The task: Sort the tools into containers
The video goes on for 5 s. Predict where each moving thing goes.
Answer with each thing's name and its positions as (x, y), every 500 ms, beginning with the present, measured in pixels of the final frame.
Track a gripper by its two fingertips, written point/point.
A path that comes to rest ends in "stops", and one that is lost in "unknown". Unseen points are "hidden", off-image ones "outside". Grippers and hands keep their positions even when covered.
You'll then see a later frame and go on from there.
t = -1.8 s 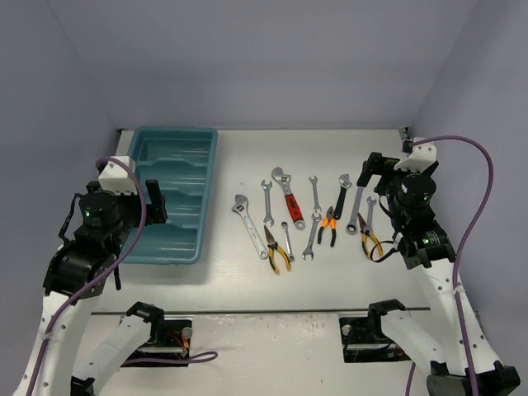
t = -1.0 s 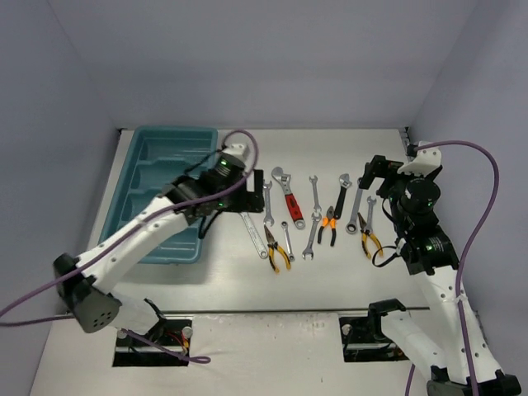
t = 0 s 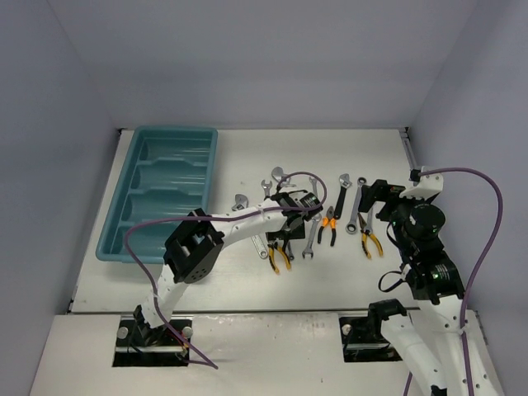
small silver ratchet wrench: (288, 242) (289, 241) (290, 241) (279, 214) (196, 216) (165, 236) (166, 249) stops
robot's left gripper: (276, 238)/(292, 237) (281, 239)/(291, 239) (287, 240)/(290, 239) (280, 215)/(283, 214) (181, 214)/(183, 211) (153, 243)/(157, 236) (142, 247)/(156, 223) (145, 213)/(171, 199) (155, 213)/(182, 205) (158, 215)/(185, 207) (187, 214)/(213, 211)
robot's right gripper: (363, 186)/(399, 190) (364, 189)/(400, 193) (365, 190)/(401, 194) (367, 190)/(404, 195) (365, 189)/(402, 193) (363, 189)/(399, 193) (355, 187)/(385, 194) (356, 194)/(370, 199) (352, 202)/(362, 206) (354, 202)/(358, 204) (354, 207)/(358, 208)

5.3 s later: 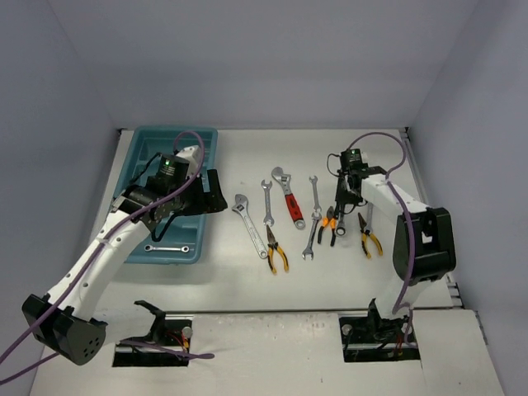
large silver ratchet wrench: (342, 204) (310, 210) (291, 215) (282, 217) (280, 216) (247, 219) (194, 224) (161, 232) (158, 246) stops
robot's left gripper: (200, 208)/(227, 206) (233, 206)/(256, 201) (258, 204)/(278, 199) (268, 202)/(284, 197) (278, 199)/(281, 198) (263, 199)/(265, 197) (169, 197)/(171, 195) (140, 219)/(142, 215) (138, 241)/(145, 225) (131, 236)/(144, 212) (234, 217)/(256, 213)
robot's right gripper: (341, 202)/(346, 202) (310, 206)/(314, 206) (287, 216)/(291, 215) (278, 219)/(282, 217) (275, 215)/(279, 214) (267, 210)/(287, 201) (279, 201)/(301, 191) (285, 206)/(307, 196) (289, 213)/(311, 203) (300, 206)/(323, 199) (315, 197)/(339, 195)

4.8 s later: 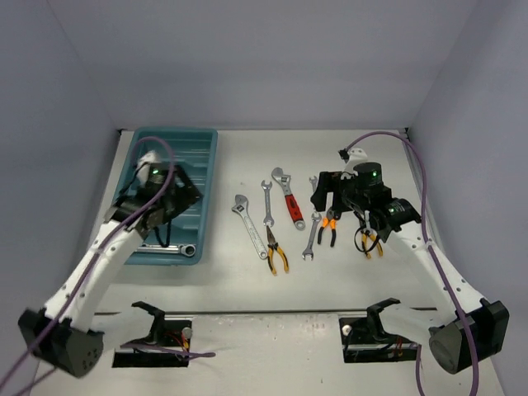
yellow needle-nose pliers: (276, 250) (276, 250) (276, 249) (277, 243) (271, 205) (189, 147) (184, 143) (184, 154) hidden (184, 157) (184, 157)
robot's left gripper: (177, 208)/(199, 193) (261, 248)/(281, 248) (265, 260)/(279, 260) (269, 263)/(273, 263) (268, 227)/(272, 226) (196, 164)/(199, 161) (185, 154)/(188, 151) (178, 154)/(187, 139) (224, 143)/(241, 134) (312, 223)/(328, 230) (311, 234)/(322, 239)
robot's right gripper: (312, 198)/(336, 195) (319, 196)/(344, 195) (321, 202)/(346, 201) (322, 203)/(347, 203) (322, 202)/(348, 202) (325, 201)/(351, 200) (332, 204)/(359, 202) (333, 205)/(360, 203) (338, 200)/(366, 201) (360, 195)/(387, 202) (368, 198)/(395, 207)

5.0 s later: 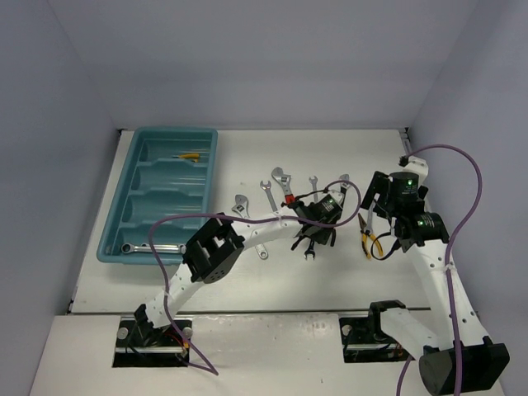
orange and black pliers: (328, 226) (327, 226) (327, 226) (327, 226) (327, 225) (316, 193) (299, 196) (300, 194) (298, 193) (271, 173) (203, 138)
robot's left gripper: (312, 234)/(322, 239) (309, 230)/(318, 234) (283, 213)/(297, 216) (263, 215)/(278, 218) (256, 213)/(271, 216) (275, 203)/(292, 206) (295, 197)/(310, 200) (291, 201)/(305, 202) (299, 197)/(303, 197) (287, 188)/(290, 188) (206, 142)/(209, 140)
robot's right gripper: (368, 198)/(395, 207) (368, 199)/(395, 208) (342, 226)/(362, 231) (329, 237)/(344, 240) (331, 233)/(334, 234) (324, 202)/(327, 202) (308, 206)/(311, 205) (304, 204)/(307, 203) (304, 202)/(306, 201) (290, 206)/(311, 198) (312, 195)/(338, 192)

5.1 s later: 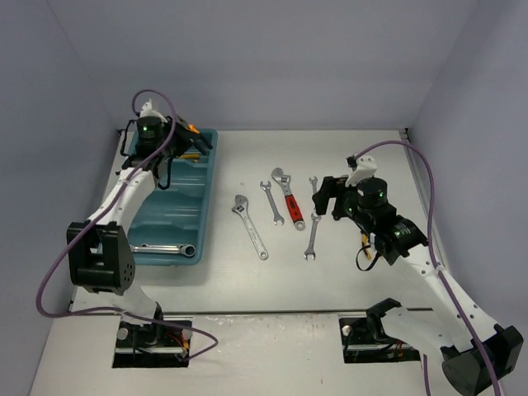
orange and black pliers: (191, 134) (177, 141) (182, 154) stops
yellow needle-nose pliers: (368, 236) (368, 236) (368, 236) (368, 236) (368, 236) (349, 230) (330, 196) (304, 184) (288, 187) stops
robot's left gripper: (196, 138)/(199, 135) (183, 143)/(185, 140) (173, 147)/(184, 128) (196, 142)/(217, 129) (213, 196)/(238, 192) (215, 202)/(240, 199) (229, 200)/(253, 200) (255, 184)/(278, 184) (262, 177)/(285, 174) (272, 172)/(287, 170) (281, 174)/(285, 173)
robot's right gripper: (313, 196)/(340, 193) (322, 196)/(348, 196) (340, 200)/(365, 205) (350, 229)/(372, 238) (348, 241)/(367, 250) (339, 239)/(343, 240) (325, 213)/(328, 213) (297, 204)/(300, 203) (286, 206)/(289, 205) (283, 205)/(286, 203) (281, 205)/(285, 204)

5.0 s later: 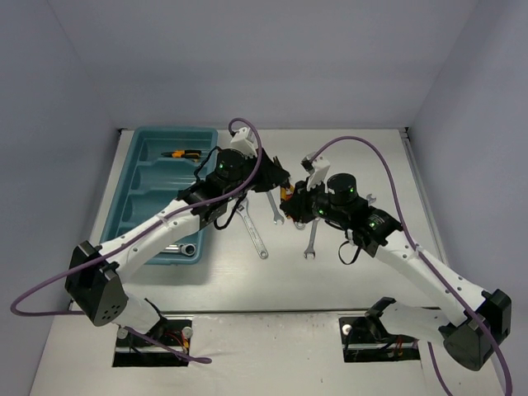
yellow needle-nose pliers: (285, 186) (266, 178) (198, 138) (192, 143) (191, 151) stops
silver open-end wrench: (313, 236) (313, 236) (313, 236) (313, 236) (313, 236) (313, 236) (313, 236) (313, 236) (314, 241) (308, 236) (299, 229)
robot's left gripper: (283, 173)/(286, 172) (260, 162)/(263, 161) (186, 126)/(188, 123) (176, 133)/(177, 131) (168, 142)/(181, 124) (179, 139)/(205, 131) (196, 200)/(225, 200) (191, 203)/(220, 203) (194, 205)/(223, 205) (220, 208)/(245, 206) (249, 202)/(272, 201)
robot's right gripper: (281, 205)/(284, 204) (277, 200)/(299, 190) (293, 196)/(319, 188) (296, 201)/(322, 194) (305, 198)/(332, 193) (321, 202)/(342, 205) (312, 228)/(327, 230) (308, 232)/(316, 233) (311, 232)/(315, 233) (303, 228)/(308, 227) (280, 220)/(284, 218)

